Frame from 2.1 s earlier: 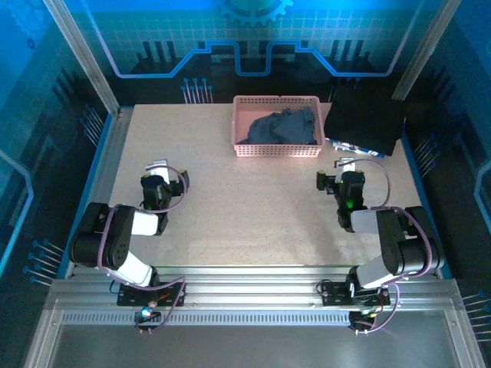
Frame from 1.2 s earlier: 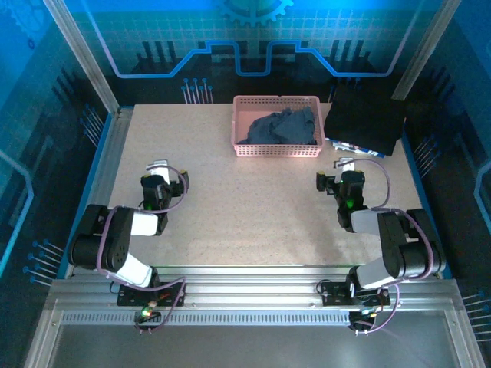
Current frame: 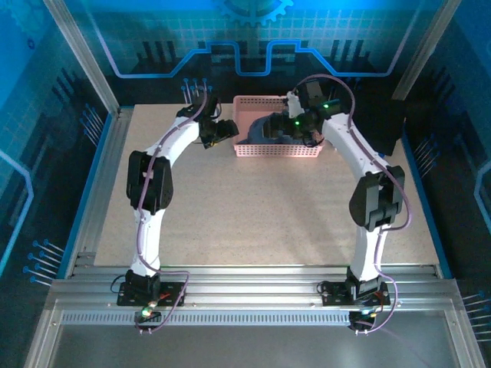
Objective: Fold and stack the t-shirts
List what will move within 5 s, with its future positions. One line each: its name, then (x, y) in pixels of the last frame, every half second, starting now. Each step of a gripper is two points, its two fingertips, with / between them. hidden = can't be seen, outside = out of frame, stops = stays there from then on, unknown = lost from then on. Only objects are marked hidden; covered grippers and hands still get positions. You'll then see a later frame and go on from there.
pink plastic basket: (277, 127) (266, 138) (255, 150) (224, 152) (165, 142) (147, 137) (143, 130) (134, 131) (134, 127) stops
blue t-shirt: (282, 129) (270, 140) (258, 151) (254, 129) (263, 57) (260, 174) (261, 189) stops
robot's left gripper: (217, 143)/(234, 135) (233, 149)/(235, 147) (220, 176)/(222, 174) (195, 188)/(197, 187) (155, 179)/(156, 177) (151, 169)/(151, 167) (151, 163)/(151, 161) (145, 168)/(146, 156) (183, 151)/(198, 129) (234, 203)/(251, 194) (244, 217)/(259, 211)
robot's right gripper: (266, 134)/(289, 136) (267, 133)/(291, 133) (261, 147)/(283, 146) (246, 101)/(248, 102) (283, 27)/(285, 27) (256, 180)/(274, 183) (274, 169)/(297, 170) (282, 189)/(306, 193) (283, 211)/(303, 214) (292, 222)/(304, 225) (294, 227)/(299, 229)

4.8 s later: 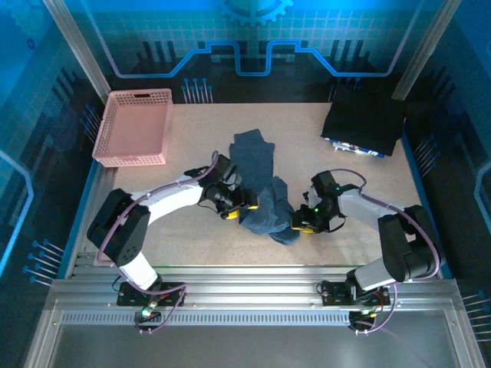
blue t-shirt: (261, 189) (261, 189) (262, 187) (266, 159) (263, 130) (255, 146) (273, 176) (278, 184) stops
robot's left gripper: (240, 214)/(256, 207) (255, 212)/(267, 208) (260, 211)/(260, 211) (234, 138)/(235, 138) (211, 82)/(211, 82) (201, 80)/(201, 80) (235, 88)/(252, 88) (197, 179)/(218, 170) (196, 213)/(214, 203) (187, 225)/(202, 213) (193, 228)/(197, 224)
robot's right gripper: (294, 227)/(302, 229) (296, 228)/(298, 229) (296, 222)/(297, 222) (314, 157)/(315, 157) (338, 98)/(338, 98) (347, 103)/(348, 103) (326, 118)/(339, 123) (302, 195)/(321, 199) (304, 239)/(323, 244) (313, 250)/(332, 255) (319, 247)/(323, 248)

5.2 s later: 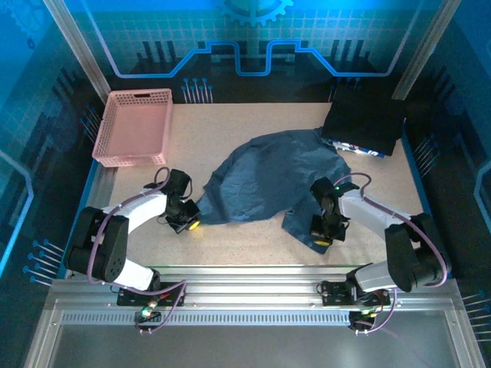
blue t-shirt: (278, 184) (279, 184) (280, 183) (280, 181) (278, 177) (263, 155) (286, 141) (279, 136) (273, 113) (270, 85) (262, 123)
robot's left gripper: (195, 224)/(195, 224) (201, 204)/(201, 204) (193, 199)/(194, 199) (192, 186)/(192, 186) (186, 178)/(187, 178) (171, 121)/(171, 121) (136, 74)/(136, 74) (132, 37)/(132, 37) (165, 26)/(165, 26) (130, 2)/(130, 2) (168, 147)/(168, 147)
robot's right gripper: (320, 243)/(321, 243) (315, 238)/(331, 243) (315, 250)/(330, 256) (319, 251)/(326, 257) (324, 231)/(325, 232) (369, 150)/(369, 151) (423, 82)/(423, 82) (430, 39)/(430, 40) (391, 17)/(392, 18) (404, 4)/(404, 4) (343, 175)/(343, 175)

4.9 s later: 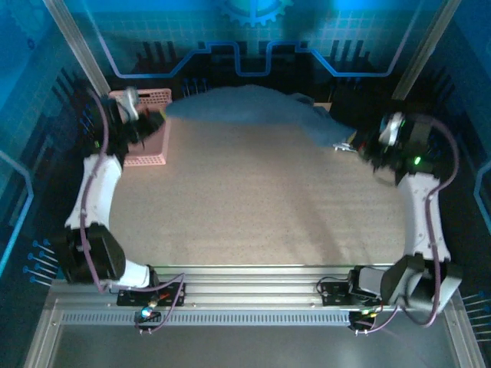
blue t-shirt: (263, 110) (256, 176) (255, 189) (255, 189) (255, 182) (249, 176) stops
robot's left gripper: (164, 115)/(164, 114) (153, 217)/(169, 201) (139, 199)/(158, 178) (172, 189)/(189, 175) (185, 174)/(194, 165) (178, 158)/(191, 145) (183, 155)/(199, 139) (165, 216)/(182, 198) (158, 220)/(174, 202) (158, 210)/(173, 193) (156, 206)/(169, 188)
robot's right gripper: (350, 141)/(350, 141) (338, 222)/(351, 242) (350, 194)/(369, 217) (324, 191)/(345, 206) (326, 198)/(335, 205) (329, 188)/(339, 196) (322, 217)/(337, 226) (317, 249)/(327, 255) (320, 254)/(330, 259) (327, 254)/(336, 259) (321, 254)/(331, 260)

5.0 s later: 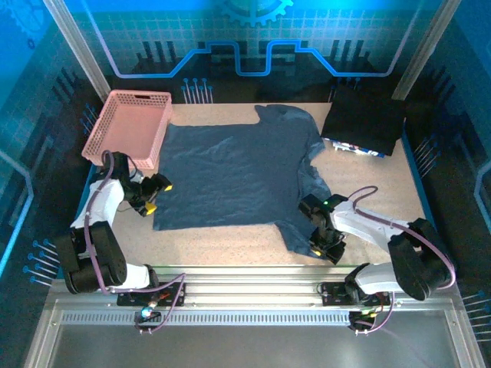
blue t-shirt: (249, 176) (249, 176) (249, 176) (249, 176) (249, 176) (249, 176) (249, 175) (249, 165) (249, 158) stops
robot's left gripper: (156, 206)/(169, 188) (156, 203)/(170, 186) (154, 205)/(168, 188) (149, 223)/(161, 208) (155, 231)/(166, 220) (160, 233)/(160, 232) (156, 220)/(157, 220) (153, 198)/(153, 198) (155, 177)/(155, 177) (156, 176)/(157, 176) (161, 167)/(161, 166)
robot's right gripper: (321, 254)/(331, 260) (321, 255)/(326, 260) (324, 246)/(324, 246) (318, 233)/(319, 234) (320, 229)/(320, 229) (324, 232)/(325, 233) (331, 228)/(332, 228) (337, 200)/(338, 200) (332, 165)/(333, 165) (326, 143)/(326, 143) (318, 142)/(319, 142)

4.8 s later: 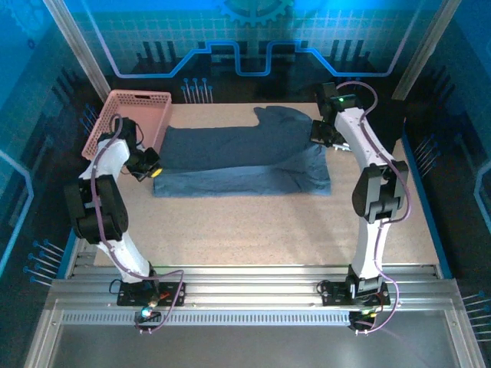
blue t-shirt: (247, 156) (247, 156) (246, 156) (246, 157) (243, 161) (242, 165) (244, 167) (248, 174) (253, 186) (258, 196) (258, 196)
robot's left gripper: (158, 172)/(158, 172) (157, 157)/(171, 144) (168, 166)/(181, 152) (184, 174)/(189, 169) (174, 200)/(180, 195) (174, 206)/(179, 201) (173, 207)/(179, 201) (172, 212)/(178, 206) (173, 230)/(180, 223) (168, 213)/(181, 196) (190, 184)/(213, 175)
robot's right gripper: (323, 144)/(323, 144) (305, 130)/(324, 136) (314, 168)/(330, 176) (310, 183)/(315, 186) (330, 209)/(336, 211) (320, 192)/(333, 200) (326, 193)/(327, 194) (340, 207)/(340, 207) (351, 231)/(352, 232) (335, 205)/(350, 215) (302, 213)/(312, 220)

